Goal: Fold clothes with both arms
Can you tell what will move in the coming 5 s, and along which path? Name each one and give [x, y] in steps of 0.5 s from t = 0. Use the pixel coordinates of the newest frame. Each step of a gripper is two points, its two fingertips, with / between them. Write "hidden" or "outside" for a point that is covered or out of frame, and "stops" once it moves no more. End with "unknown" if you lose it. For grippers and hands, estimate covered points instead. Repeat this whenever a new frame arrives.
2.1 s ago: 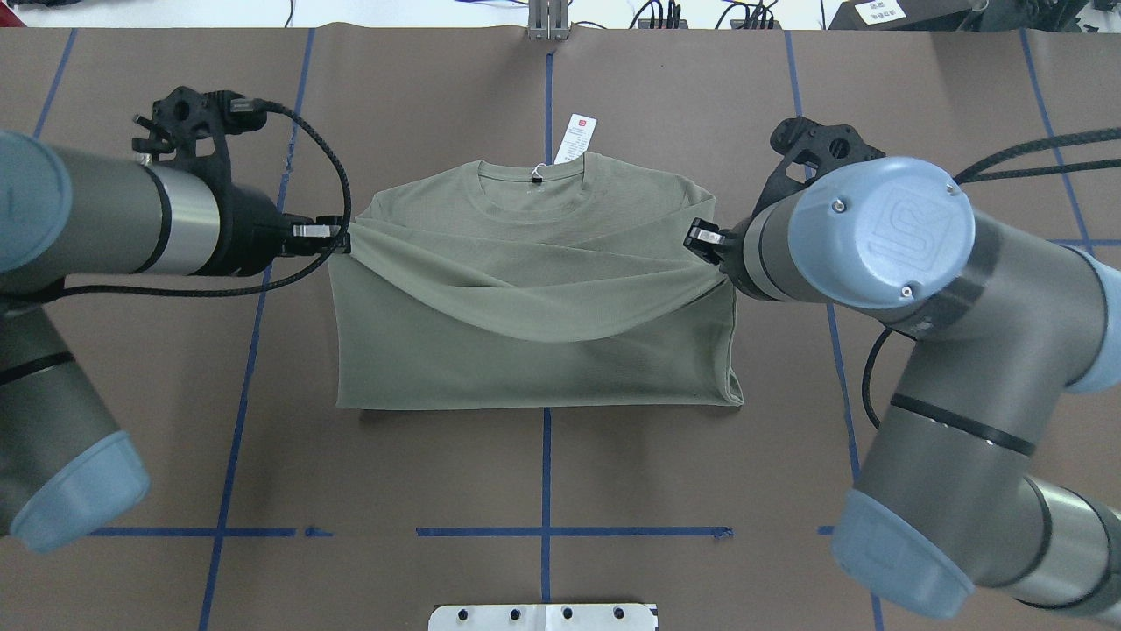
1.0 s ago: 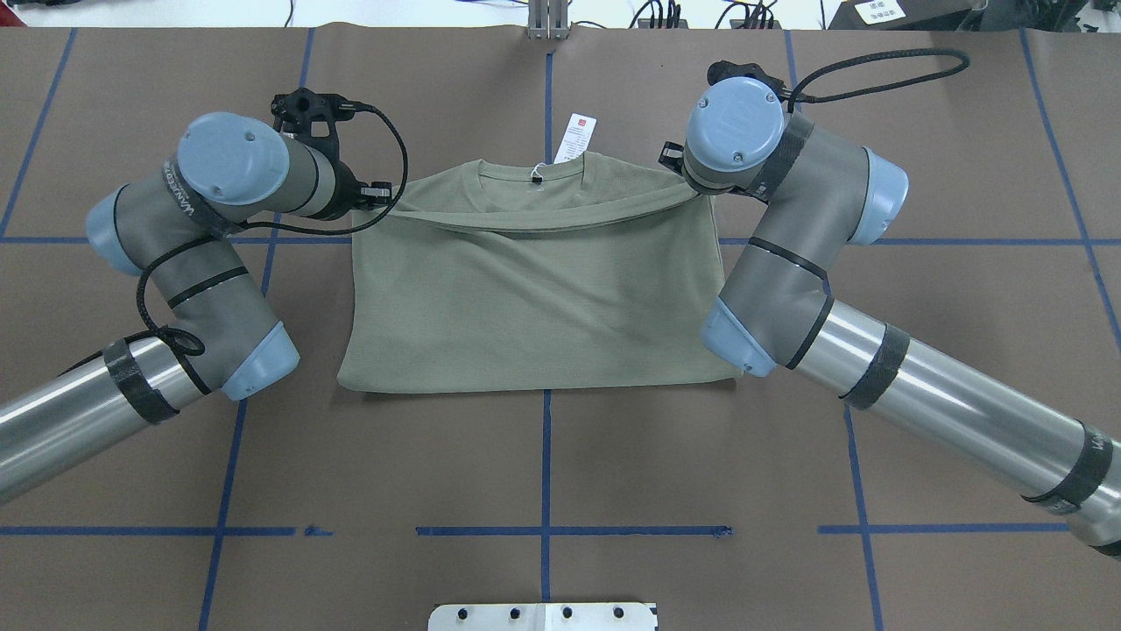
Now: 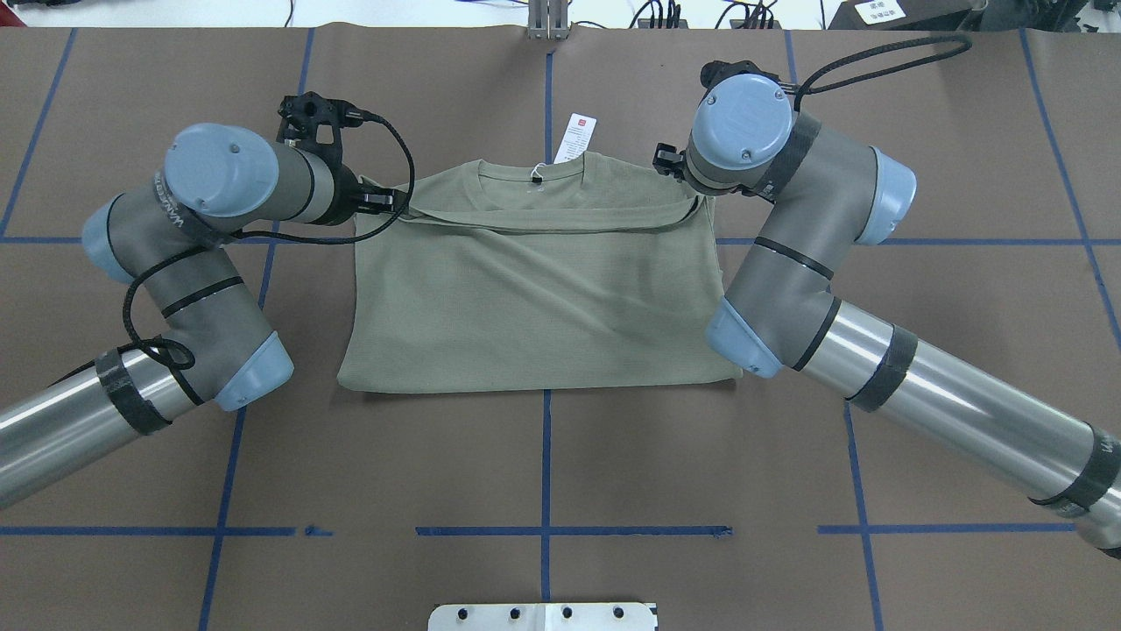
olive green shirt: [540, 282] [540, 282] [540, 282] [540, 282] [540, 282] [539, 282] [504, 267] [479, 249] [455, 230] [434, 214] [434, 214]
robot's left gripper: [358, 203]/[398, 207] [326, 261]/[383, 268] [324, 342]/[367, 341] [338, 371]/[374, 367] [352, 379]/[374, 377] [357, 377]/[359, 377] [294, 298]/[296, 299] [272, 160]/[274, 160] [277, 89]/[280, 89] [266, 84]/[306, 94] [255, 110]/[308, 121]
robot's right gripper: [685, 177]/[722, 187] [680, 180]/[745, 193] [677, 182]/[742, 196] [676, 185]/[741, 198] [674, 187]/[739, 201] [672, 190]/[737, 203] [671, 193]/[735, 205] [666, 197]/[730, 210] [656, 204]/[720, 217] [595, 198]/[653, 224] [565, 223]/[607, 254]

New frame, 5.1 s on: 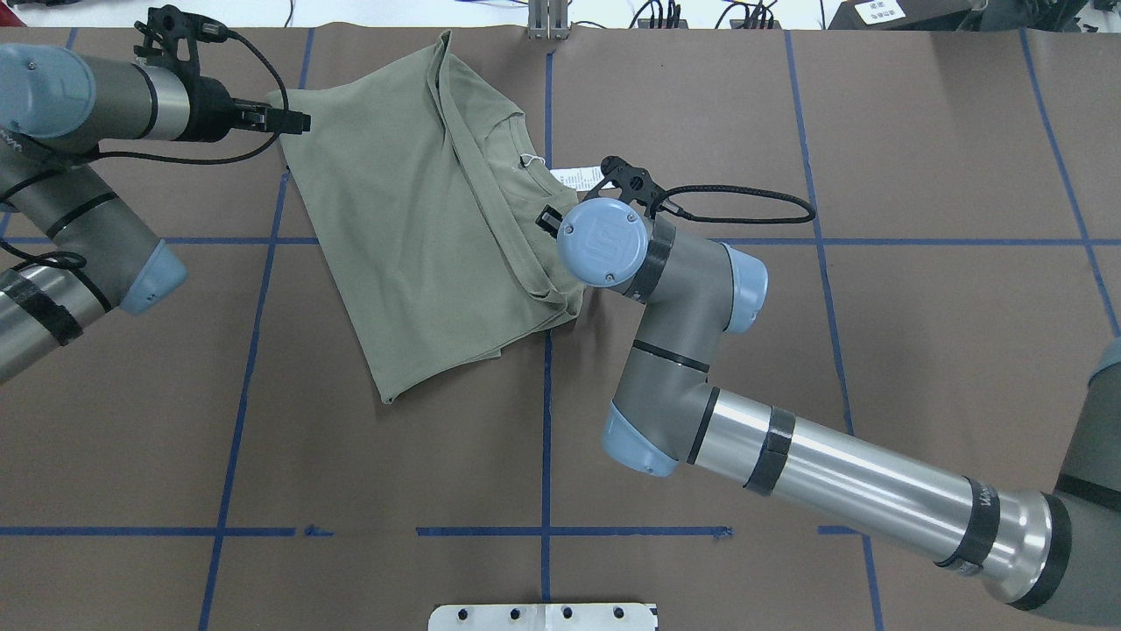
olive green shirt: [434, 214] [434, 214] [434, 214] [450, 233] [483, 278] [520, 335] stops
robot's left gripper: [257, 113]/[309, 124] [262, 124]/[314, 135] [266, 131]/[317, 142] [273, 139]/[324, 148] [276, 138]/[327, 148] [278, 137]/[330, 147] [281, 136]/[332, 145] [286, 137]/[337, 145] [293, 144]/[344, 152] stops
robot's right gripper: [562, 234]/[604, 264] [559, 266]/[596, 291] [574, 278]/[577, 280] [588, 288]/[589, 289] [617, 387]/[619, 388] [628, 459]/[631, 461] [611, 431]/[661, 444] [578, 411]/[651, 410] [563, 446]/[619, 435] [563, 469]/[613, 457] [575, 476]/[607, 468]

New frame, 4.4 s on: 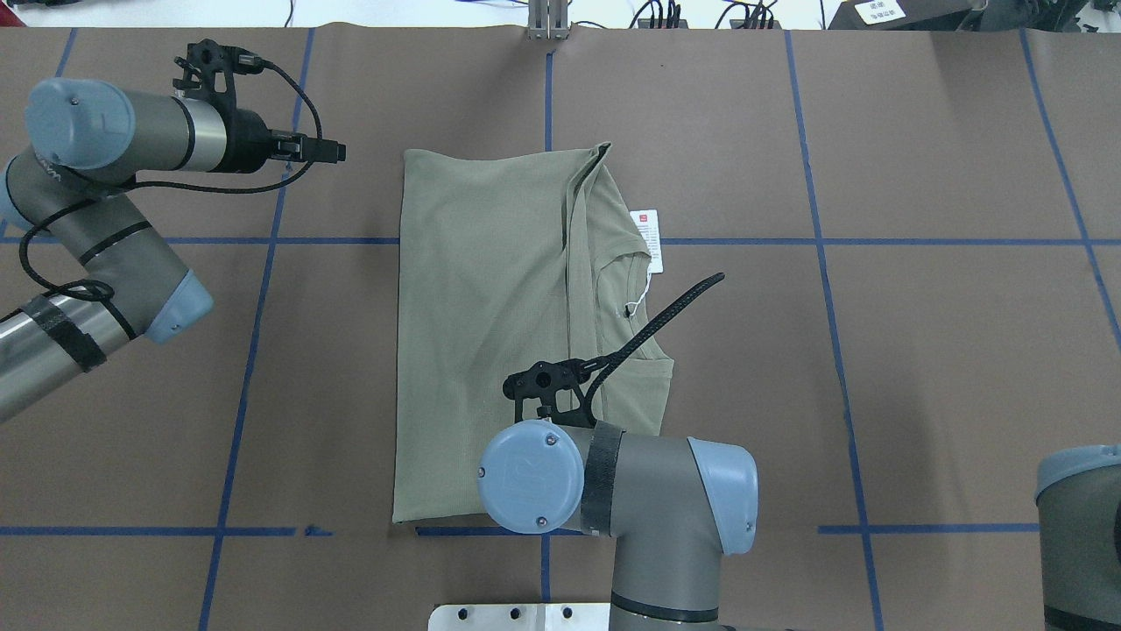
robot's left gripper: [293, 146]/[344, 154] [293, 146]/[344, 154] [293, 146]/[344, 154] [295, 149]/[346, 156] [296, 151]/[347, 157] [297, 151]/[348, 156] [309, 165]/[359, 165] [302, 281]/[354, 268] [346, 399]/[391, 365] [375, 476]/[417, 441] [395, 503]/[437, 469]
robot's right gripper: [562, 466]/[613, 453] [571, 478]/[610, 467] [592, 471]/[592, 471] [643, 473]/[644, 473] [668, 496]/[669, 496] [628, 455]/[676, 452] [581, 394]/[651, 405] [599, 353]/[659, 387] [607, 340]/[664, 379] stops

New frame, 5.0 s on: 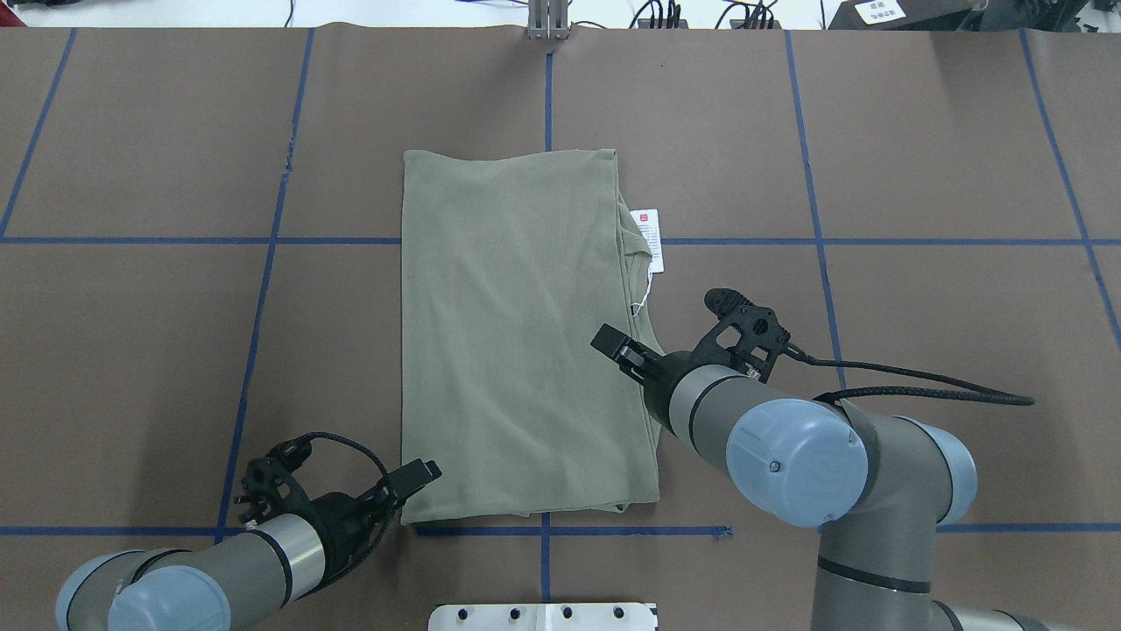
robot's left gripper: [394, 503]/[436, 468] [403, 505]/[446, 471] [418, 500]/[445, 479] [422, 498]/[442, 482] [433, 490]/[434, 489] stops
robot's right gripper: [606, 342]/[662, 381] [605, 343]/[661, 382] [604, 344]/[660, 383] [602, 350]/[658, 389] [602, 390]/[653, 431] [609, 438]/[653, 474] [604, 467]/[649, 502] [605, 477]/[649, 511] [611, 482]/[638, 504] [613, 482]/[635, 502] [616, 480]/[629, 491]

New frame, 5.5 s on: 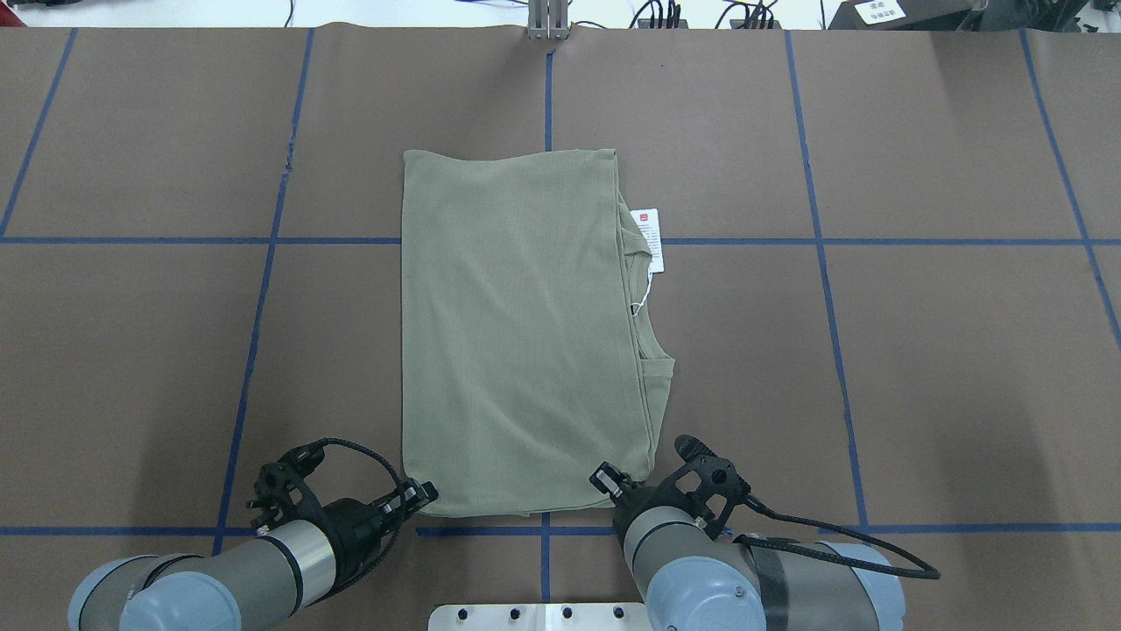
olive green shirt: [526, 335] [532, 341] [530, 383] [526, 384] [524, 369] [524, 365] [525, 361] [526, 355] [526, 346] stops
robot's left gripper: [433, 489]/[434, 488] [444, 488]/[445, 487] [423, 520]/[425, 519] [431, 461]/[433, 460] [421, 409]/[423, 408] [426, 370]/[428, 370] [424, 316]/[426, 316] [430, 282]/[431, 281] [426, 271]/[428, 270] [420, 258]/[422, 258] [400, 252]/[429, 250]
robot's right gripper: [621, 481]/[624, 483] [625, 478]/[627, 480] [665, 497]/[668, 500] [643, 411]/[646, 413] [623, 359]/[626, 361] [628, 347]/[631, 348] [602, 308]/[604, 310] [587, 285]/[590, 287] [594, 275]/[596, 277] [599, 269]/[601, 271] [587, 258]/[617, 271]

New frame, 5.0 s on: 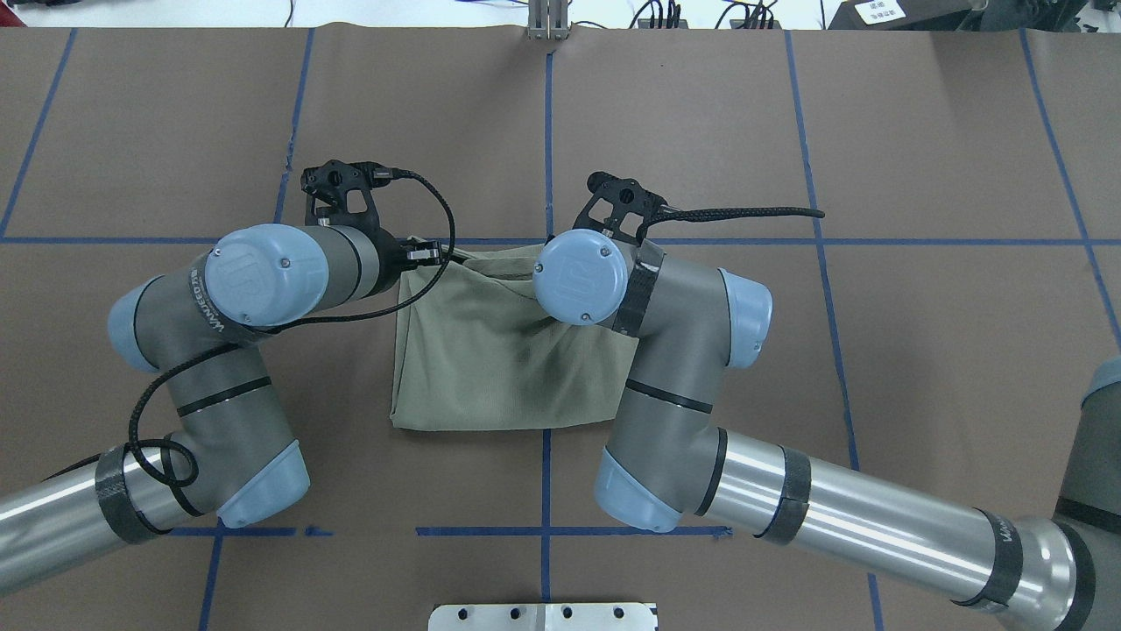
robot's left gripper: [403, 253]/[428, 251] [360, 230]/[423, 236] [357, 232]/[420, 238] [357, 233]/[420, 239] [357, 233]/[420, 239] [357, 234]/[420, 240] [357, 236]/[420, 242] [376, 251]/[438, 248] [418, 268]/[464, 257] [434, 272]/[474, 258] [441, 268]/[478, 252]
robot's right gripper: [589, 259]/[617, 272] [549, 259]/[610, 283] [565, 270]/[599, 283] [582, 257]/[604, 266] [592, 250]/[594, 251] [623, 229]/[623, 229] [618, 216]/[629, 220] [592, 191]/[652, 204] [622, 194]/[690, 203] [627, 200]/[694, 209] [628, 204]/[695, 213]

